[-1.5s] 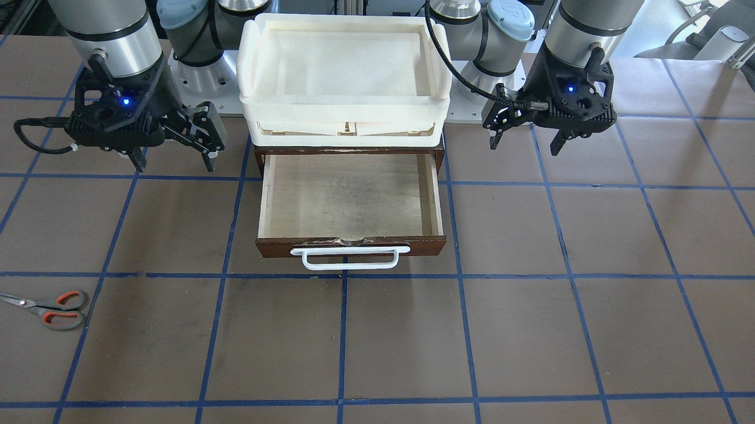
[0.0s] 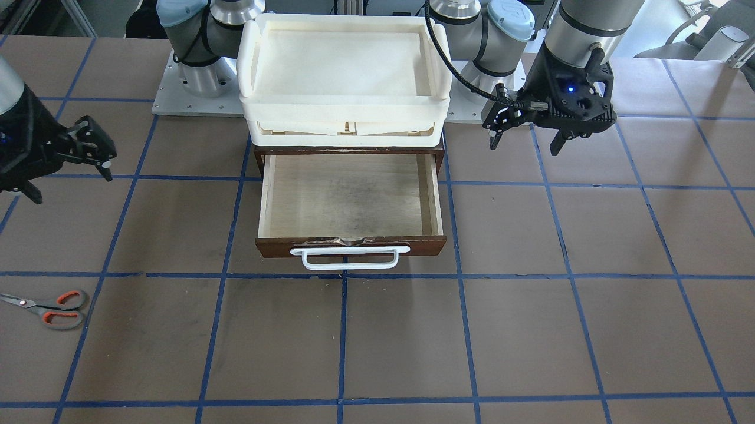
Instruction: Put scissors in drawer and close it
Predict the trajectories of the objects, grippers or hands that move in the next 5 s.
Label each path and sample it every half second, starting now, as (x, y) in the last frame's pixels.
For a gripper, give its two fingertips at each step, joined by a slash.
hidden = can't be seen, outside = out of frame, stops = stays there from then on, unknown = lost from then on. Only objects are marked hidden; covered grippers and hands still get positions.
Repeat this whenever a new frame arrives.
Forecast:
scissors with orange-grey handles: (38, 306) (38, 306) (38, 306) (38, 306) (38, 306) (36, 307) (31, 308) (26, 310) (45, 271) (69, 226) (138, 204)
robot's right gripper: (108, 178)/(43, 198) (30, 217)/outside (19, 263)/outside (25, 289)/outside (39, 294)/(15, 334) (45, 293)/(24, 330) (42, 304)/(34, 319) (33, 305)/(24, 320) (23, 290)/(14, 306) (53, 232)/(44, 249) (135, 181)/(129, 197)

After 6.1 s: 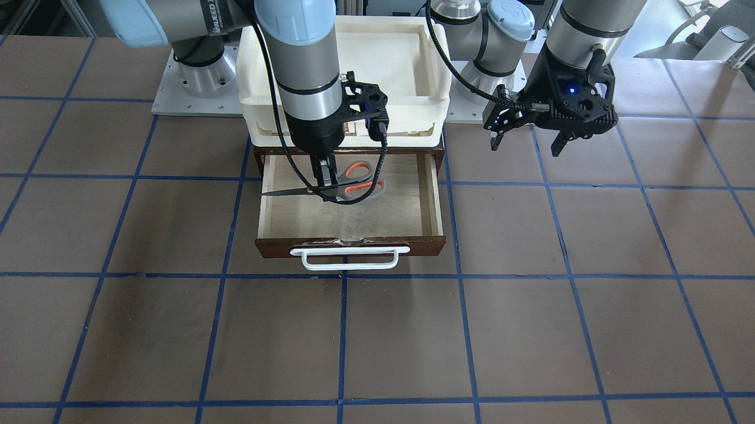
scissors with orange-grey handles: (335, 187) (347, 198) (358, 209) (360, 219) stops
robot's left gripper: (550, 152)/(495, 147) (550, 152)/(495, 147) (550, 152)/(495, 147) (550, 152)/(495, 147) (550, 152)/(495, 147) (550, 152)/(495, 147) (550, 153)/(495, 147) (550, 153)/(495, 148) (551, 159)/(496, 153) (557, 163)/(502, 159) (566, 187)/(508, 185)
robot's right gripper: (327, 183)/(330, 197) (350, 200)/(352, 214) (354, 205)/(356, 219) (357, 207)/(359, 224) (353, 189)/(356, 229) (306, 178)/(290, 220) (222, 165)/(167, 198) (214, 146)/(144, 160) (224, 128)/(155, 138) (224, 125)/(158, 133) (216, 125)/(150, 130)

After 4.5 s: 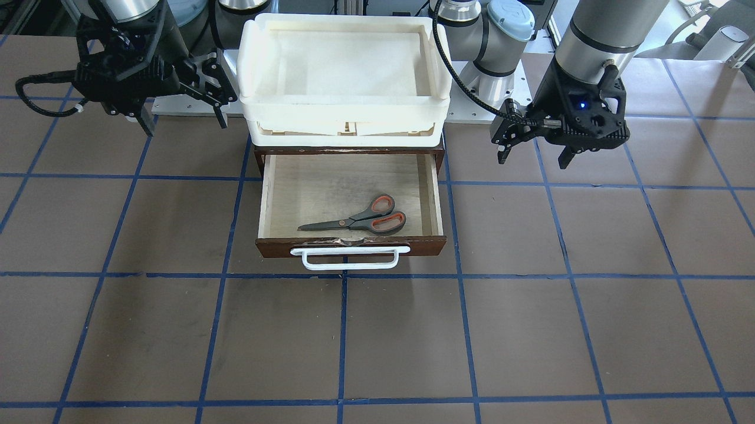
robot's left gripper: (558, 164)/(502, 160) (566, 190)/(509, 188) (534, 226)/(476, 227) (475, 270)/(420, 272) (432, 292)/(382, 297) (410, 292)/(363, 301) (409, 278)/(363, 289) (408, 270)/(363, 282) (408, 259)/(362, 272) (409, 248)/(363, 262) (414, 257)/(368, 272)
robot's right gripper: (223, 125)/(157, 132) (216, 125)/(150, 130) (219, 134)/(155, 133) (220, 141)/(159, 137) stops

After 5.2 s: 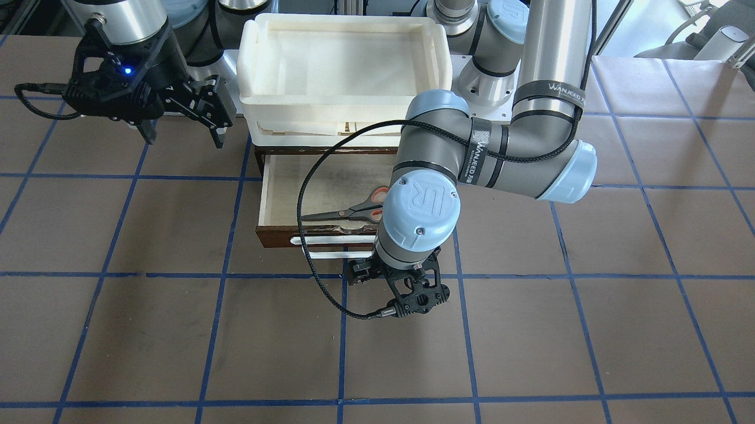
scissors with orange-grey handles: (357, 211) (357, 208) (357, 205) (358, 197) (359, 186) (359, 177) hidden hidden hidden hidden hidden
wooden drawer with white handle: (350, 197) (350, 193) (350, 190) (350, 182) (350, 172) (350, 163) (350, 157) (349, 151) (349, 147) stops
robot's left gripper: (412, 261)/(366, 276) (398, 254)/(353, 269) (401, 240)/(356, 256) (403, 229)/(359, 245) (405, 215)/(361, 231) (405, 204)/(362, 219) (403, 193)/(360, 208) (400, 189)/(358, 205) (401, 181)/(359, 197) (401, 177)/(360, 193) (400, 175)/(359, 191)

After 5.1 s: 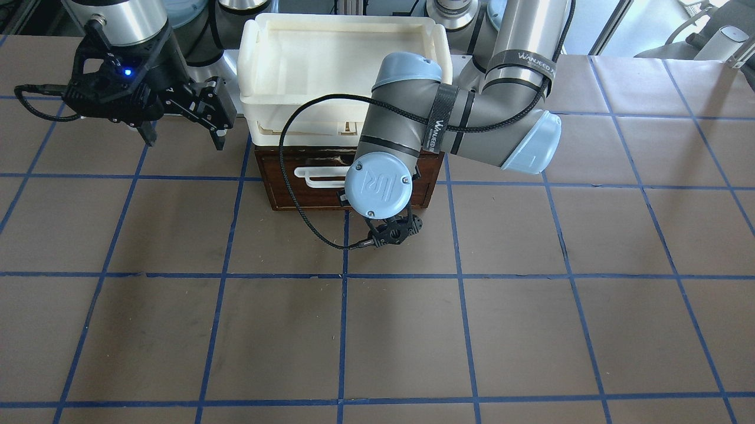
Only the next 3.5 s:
robot's left gripper: (400, 175)/(359, 191) (401, 171)/(359, 187) (404, 174)/(362, 191) (436, 206)/(389, 222) (504, 221)/(449, 231) (567, 218)/(508, 221) (574, 191)/(514, 189) (573, 180)/(514, 178)

